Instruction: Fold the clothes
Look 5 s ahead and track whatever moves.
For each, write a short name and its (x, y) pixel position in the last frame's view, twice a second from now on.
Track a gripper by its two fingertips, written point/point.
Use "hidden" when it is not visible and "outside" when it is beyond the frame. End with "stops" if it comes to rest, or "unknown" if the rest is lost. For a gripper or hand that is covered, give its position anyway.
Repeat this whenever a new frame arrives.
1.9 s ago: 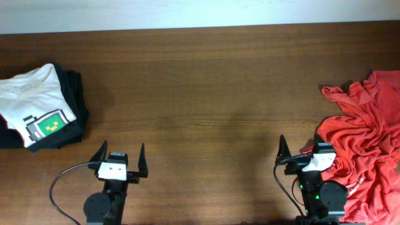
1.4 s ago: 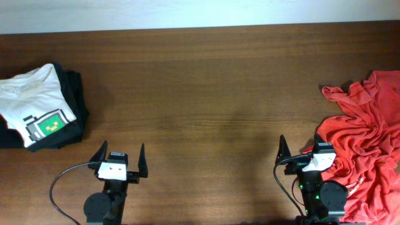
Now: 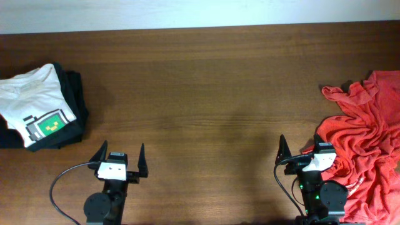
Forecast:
red printed t-shirt: (367, 145) (363, 145) (361, 144) (336, 137) (300, 128) (300, 128) (300, 128) (209, 116) (209, 116) (206, 117) (204, 117)
robot's left gripper: (108, 142)/(142, 145) (102, 137)/(138, 138) (105, 133)/(141, 136) (105, 131)/(140, 134) (113, 115)/(147, 120) (187, 138)/(209, 143) (217, 132)/(217, 132) (117, 104)/(143, 94) (163, 181)/(189, 171) (144, 171)/(144, 171) (129, 166)/(129, 166)
robot's right gripper: (283, 136)/(314, 135) (286, 136)/(319, 138) (300, 149)/(328, 165) (269, 110)/(269, 111) (266, 107)/(294, 114) (301, 126)/(331, 140) (302, 129)/(333, 143) (305, 130)/(337, 144) (305, 130)/(337, 144) (304, 131)/(335, 144) (289, 153)/(315, 167)

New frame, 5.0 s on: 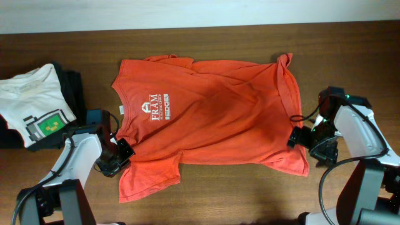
red printed t-shirt: (204, 117) (204, 117) (204, 102) (209, 103) (212, 102) (218, 106) (223, 111) (223, 107) (222, 101) (223, 104) (226, 113)
robot's left gripper: (129, 166)/(129, 166) (129, 164)/(129, 164) (116, 114)/(116, 114) (88, 88)/(88, 88) outside (143, 97)/(143, 97) (134, 160)/(134, 160) (126, 118)/(126, 118) (127, 110)/(145, 102) (130, 134)/(148, 126) (123, 161)/(142, 150)
robot's right gripper: (289, 153)/(315, 167) (287, 169)/(294, 175) (316, 134)/(316, 134) (371, 94)/(371, 94) outside (330, 102)/(330, 102) (324, 168)/(324, 168) (327, 138)/(329, 139) (315, 107)/(328, 116) (309, 136)/(322, 144) (330, 170)/(330, 170)

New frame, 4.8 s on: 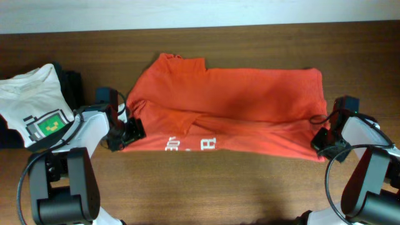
red printed t-shirt: (226, 110) (226, 120) (225, 130) (225, 131) (226, 132) (225, 139) (223, 152) stops
robot's left gripper: (127, 145)/(146, 136) (119, 162)/(140, 150) (145, 67)/(166, 64) (167, 76)/(167, 76) (165, 87)/(165, 87) (164, 90)/(164, 90) (142, 132)/(142, 132) (127, 148)/(150, 146) (129, 138)/(151, 136) stops
robot's right gripper: (324, 155)/(324, 155) (329, 166)/(336, 171) (322, 138)/(344, 151) (323, 116)/(342, 128) (304, 78)/(322, 84) (316, 103)/(316, 103) (335, 145)/(336, 145) (321, 153)/(341, 162) (317, 160)/(338, 168) (315, 159)/(335, 166) (318, 157)/(324, 160)

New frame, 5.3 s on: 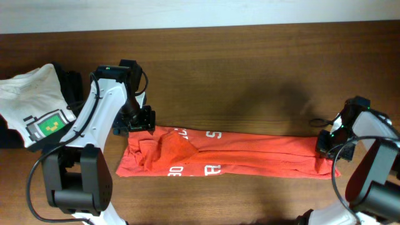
red printed t-shirt: (223, 154) (210, 152) (206, 152) (204, 152) (204, 152) (205, 152) (200, 148) (193, 142) stops
robot's left gripper: (130, 137)/(152, 134) (130, 133)/(153, 131) (130, 133)/(153, 131) (130, 133)/(154, 131) (129, 133)/(155, 130) (127, 148)/(155, 144) (129, 131)/(130, 131) (192, 121)/(193, 122) (205, 143)/(212, 145) (158, 93)/(175, 93) (162, 126)/(177, 124)
robot's right gripper: (322, 157)/(323, 158) (283, 143)/(283, 143) (240, 141)/(249, 141) (248, 139)/(261, 140) (214, 158)/(225, 156) (257, 144)/(276, 144) (278, 141)/(298, 143) (292, 141)/(312, 145) (291, 141)/(313, 145) (243, 133)/(263, 131) (235, 140)/(236, 139)

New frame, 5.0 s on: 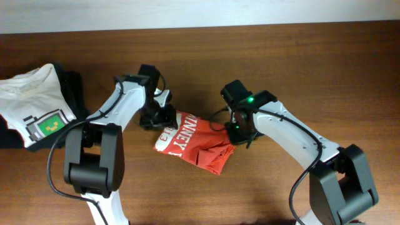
red printed t-shirt: (196, 142) (196, 142) (196, 142) (196, 143) (194, 144) (180, 146) (175, 139) (157, 111) (112, 94) (38, 67) (27, 90)
robot's left gripper: (163, 129)/(178, 127) (165, 132)/(180, 130) (164, 132)/(181, 130) (164, 132)/(181, 130) (168, 116)/(184, 115) (135, 123)/(154, 115) (152, 121)/(152, 121) (120, 112)/(147, 102) (153, 127)/(154, 127) (27, 60)/(29, 58) outside
robot's right gripper: (240, 140)/(243, 139) (203, 156)/(216, 149) (215, 166)/(215, 166) (224, 137)/(229, 136) (229, 146)/(229, 146) (250, 141)/(252, 141) (266, 137)/(268, 137) stops

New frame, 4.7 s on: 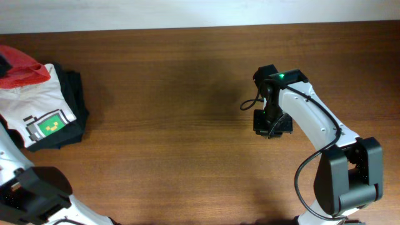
red printed t-shirt: (17, 68) (33, 105) (38, 117) stops
robot's left gripper: outside (18, 100)/(28, 91) (60, 89)/(85, 72) (124, 125)/(156, 124) (107, 143)/(144, 148) (106, 146)/(143, 151) (106, 147)/(143, 151) (106, 147)/(143, 151) (106, 147)/(143, 151) (109, 154)/(144, 158) (113, 142)/(146, 145)
robot's right gripper: (266, 137)/(269, 138) (267, 138)/(270, 138) (253, 135)/(267, 135) (257, 147)/(286, 152) (274, 142)/(305, 143) (271, 143)/(301, 144) (283, 135)/(318, 131) (279, 138)/(313, 133) stops

